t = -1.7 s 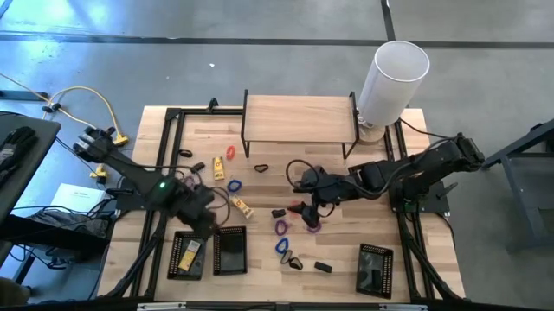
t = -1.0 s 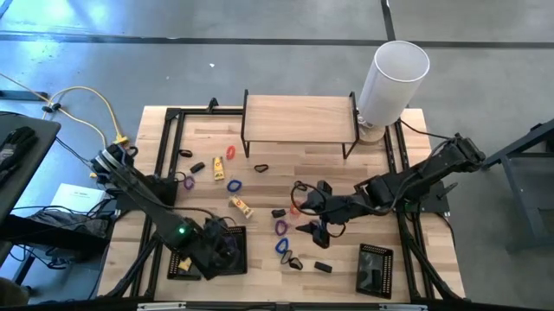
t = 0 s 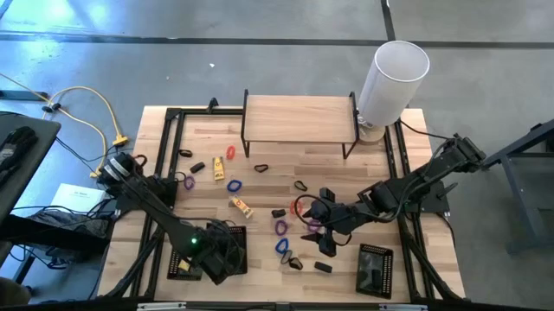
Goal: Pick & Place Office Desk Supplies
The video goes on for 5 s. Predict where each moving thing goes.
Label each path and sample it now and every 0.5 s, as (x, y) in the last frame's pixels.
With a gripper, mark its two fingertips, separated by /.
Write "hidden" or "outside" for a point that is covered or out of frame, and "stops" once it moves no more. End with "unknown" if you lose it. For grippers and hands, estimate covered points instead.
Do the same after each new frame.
blue hair tie: (234, 186) hidden hidden hidden hidden hidden hidden hidden (229, 215) hidden hidden
robot's left gripper: (223, 248)/(230, 251) (230, 208)/(237, 211) (228, 180)/(234, 185) (227, 183)/(232, 188) (228, 178)/(233, 182) (228, 178)/(233, 183) (229, 182)/(231, 185) (231, 182)/(231, 182) (224, 206)/(224, 206) (223, 243)/(223, 243) (227, 248)/(228, 249)
robot's right gripper: (301, 238)/(302, 218) (300, 234)/(302, 214) (300, 228)/(304, 210) (298, 222)/(303, 205) (296, 217)/(302, 200) (297, 217)/(303, 200) (298, 216)/(304, 200) (298, 217)/(303, 200) (298, 217)/(303, 199) (298, 218)/(303, 201) (298, 222)/(303, 204)

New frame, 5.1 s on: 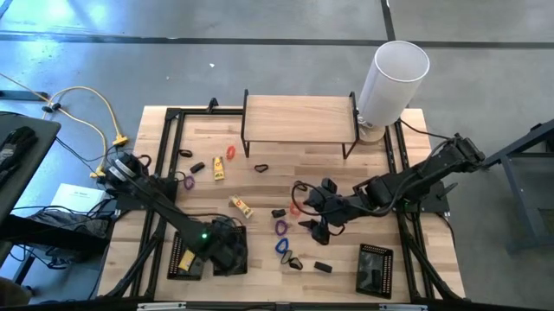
robot's left gripper: (223, 248)/(226, 249) (222, 245)/(228, 248) (230, 230)/(235, 233) (231, 227)/(236, 231) (230, 228)/(234, 233) (229, 229)/(234, 233) (229, 229)/(233, 234) (229, 229)/(233, 233) (231, 226)/(235, 231) (235, 219)/(238, 225) (242, 204)/(243, 211)
robot's right gripper: (299, 223)/(303, 205) (301, 227)/(304, 209) (292, 222)/(293, 203) (286, 214)/(289, 198) (279, 217)/(281, 201) (278, 218)/(278, 202) (277, 209)/(278, 193) (278, 203)/(278, 195) (282, 203)/(282, 203) (301, 210)/(301, 210) (349, 257)/(349, 257)

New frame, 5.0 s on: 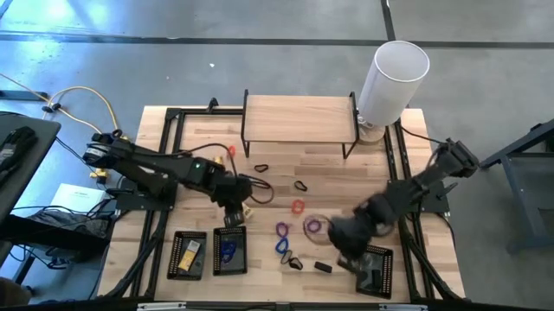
robot's left gripper: (242, 204)/(243, 211) (246, 197)/(247, 203) (246, 200)/(246, 207) (247, 203)/(248, 209) (248, 220)/(250, 225) (247, 243)/(250, 248) (245, 243)/(249, 247) (248, 254)/(252, 258) (246, 265)/(249, 270) (243, 267)/(246, 274) (249, 259)/(251, 266)
robot's right gripper: (349, 257)/(349, 257) (377, 285)/(377, 285) (375, 279)/(378, 277) (384, 273)/(391, 266) (364, 240)/(368, 232) (333, 218)/(335, 209) (319, 221)/(320, 212) (316, 226)/(316, 218) (310, 226)/(311, 217) (313, 226)/(314, 222) (318, 222)/(318, 222)

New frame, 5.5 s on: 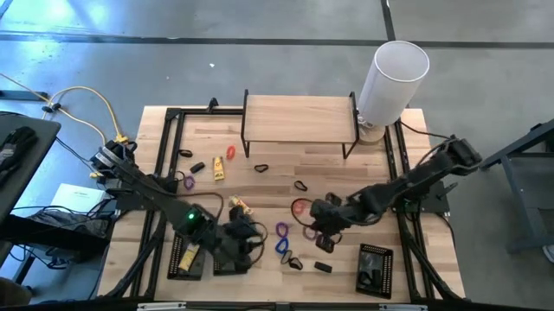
purple hair tie: (310, 232) (301, 236) (297, 231) (295, 224) (293, 218) (291, 213) (292, 213) (293, 213) (291, 217) (285, 218) (266, 224)
robot's left gripper: (264, 234)/(266, 242) (284, 211)/(283, 219) (289, 212)/(287, 219) (289, 211)/(287, 217) (291, 207)/(289, 213) (293, 204)/(290, 210) (293, 203)/(291, 210) (292, 206)/(291, 209) (290, 212)/(289, 213) (284, 215)/(284, 215) (262, 223)/(262, 223)
robot's right gripper: (311, 228)/(311, 228) (299, 231)/(299, 231) (296, 224)/(296, 224) (294, 217)/(294, 217) (295, 217)/(295, 217) (291, 210)/(291, 210) (293, 210)/(293, 210) (293, 210)/(293, 210) (293, 212)/(294, 209) (298, 199)/(298, 195) (315, 195)/(316, 190)

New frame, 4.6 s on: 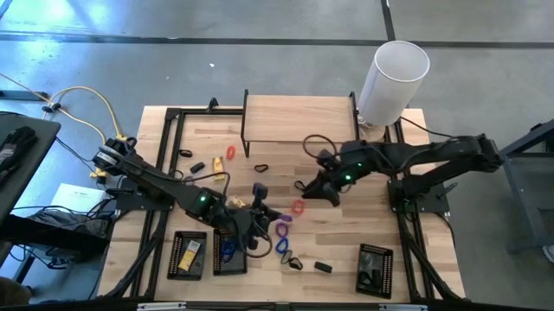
purple hair tie: (284, 218) (260, 226) (238, 243) hidden hidden hidden hidden hidden hidden (230, 257) (230, 257)
robot's left gripper: (282, 215)/(282, 215) (255, 225)/(255, 225) (228, 248)/(228, 248) (227, 250)/(228, 251) (226, 249)/(229, 252) (224, 253)/(226, 257) (226, 253)/(228, 257) (224, 251)/(229, 260) (233, 229)/(237, 239) (246, 201)/(244, 212) (242, 202)/(238, 211)
robot's right gripper: (302, 198)/(302, 194) (316, 196)/(317, 191) (319, 206)/(320, 200) (326, 228)/(325, 221) (334, 241)/(333, 234) (334, 247)/(333, 239) (333, 248)/(332, 240) (333, 248)/(332, 240) (332, 246)/(330, 238) (331, 244)/(330, 236) (327, 232)/(327, 225)

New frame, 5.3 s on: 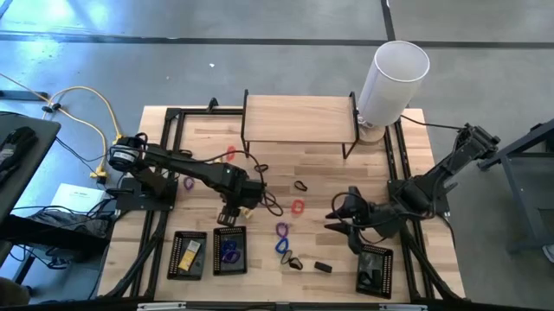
yellow glue tube: (241, 206) (241, 206) (241, 206) (241, 206) (241, 206) (241, 206) (241, 206) (241, 206) (243, 204) (243, 202) (223, 205)
robot's left gripper: (239, 203)/(236, 212) (248, 202)/(245, 212) (249, 204)/(246, 215) (250, 200)/(248, 213) (249, 199)/(243, 215) (246, 194)/(240, 209) (244, 196)/(238, 210) (242, 195)/(237, 209) (242, 195)/(238, 205) (241, 197)/(240, 202) (218, 202)/(217, 207)

